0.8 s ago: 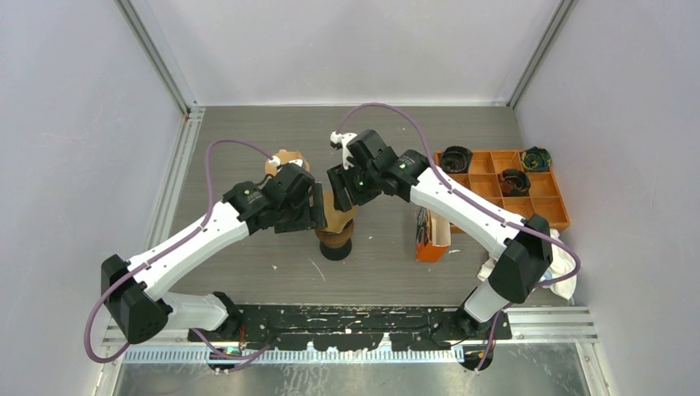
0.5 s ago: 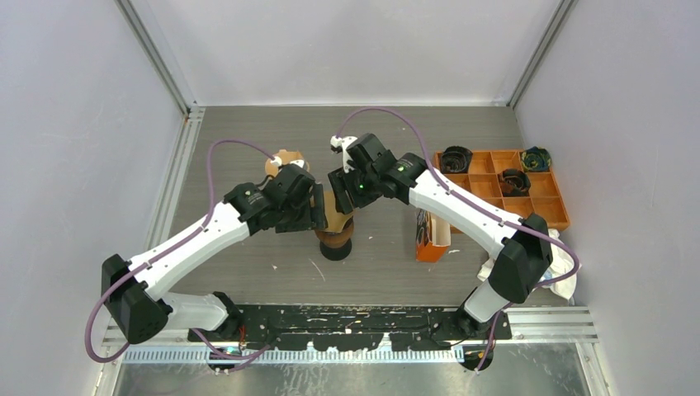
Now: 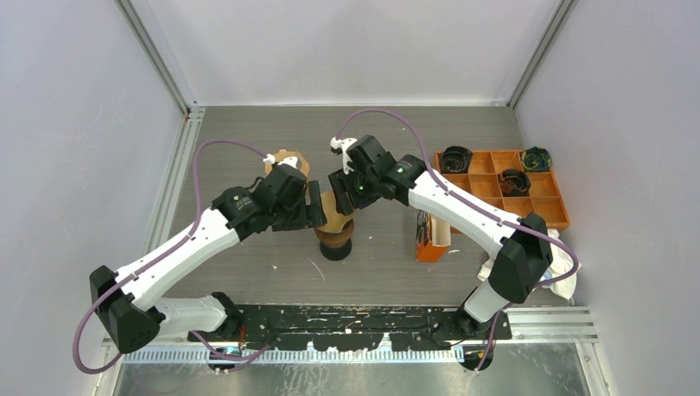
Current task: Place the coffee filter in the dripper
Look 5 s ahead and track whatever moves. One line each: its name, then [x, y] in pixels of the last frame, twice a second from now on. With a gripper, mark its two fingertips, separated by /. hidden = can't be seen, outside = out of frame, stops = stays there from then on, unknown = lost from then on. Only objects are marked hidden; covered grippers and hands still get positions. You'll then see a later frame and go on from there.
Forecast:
robot's left gripper: [297, 223]/[325, 219] [294, 217]/[322, 212] [292, 216]/[320, 211] [292, 219]/[319, 214] [291, 223]/[318, 219] [291, 223]/[318, 219] [290, 223]/[319, 218] [291, 223]/[320, 217] [291, 219]/[319, 210] [271, 207]/[302, 196] [214, 197]/[251, 188]
robot's right gripper: [338, 210]/[355, 201] [339, 211]/[355, 201] [338, 207]/[356, 197] [336, 206]/[355, 196] [338, 211]/[356, 201] [339, 206]/[356, 197] [338, 206]/[354, 198] [339, 206]/[355, 199] [337, 205]/[354, 197] [354, 181]/[377, 171] [412, 164]/[448, 158]

